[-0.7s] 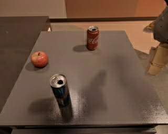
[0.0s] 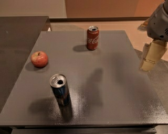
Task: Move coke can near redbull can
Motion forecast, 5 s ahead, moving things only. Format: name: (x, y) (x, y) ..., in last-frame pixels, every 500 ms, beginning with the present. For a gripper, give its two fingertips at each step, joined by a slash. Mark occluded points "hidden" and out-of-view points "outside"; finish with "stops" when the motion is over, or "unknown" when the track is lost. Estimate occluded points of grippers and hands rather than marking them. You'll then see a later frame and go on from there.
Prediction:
red coke can: (93, 38) (93, 38) (93, 38) (93, 38) (93, 38) (93, 38) (93, 38) (93, 38) (92, 38) (92, 39) (93, 43)
robot gripper: (142, 72)/(138, 28) (125, 63)/(127, 24) (109, 54)/(117, 19) (98, 47)/(110, 19) (93, 43)/(107, 20) (90, 41)/(104, 21) (88, 41)/(102, 22) (88, 40)/(96, 27) (88, 39)/(91, 32) (89, 41)/(91, 33) (90, 46)/(93, 35)

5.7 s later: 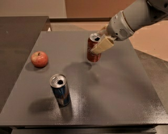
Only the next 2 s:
red coke can: (94, 48) (93, 58) (91, 68) (89, 77) (87, 84)
robot gripper: (92, 52)/(94, 37) (91, 61)/(93, 45) (90, 72)/(90, 54) (88, 83)/(87, 62) (86, 90)/(84, 69)

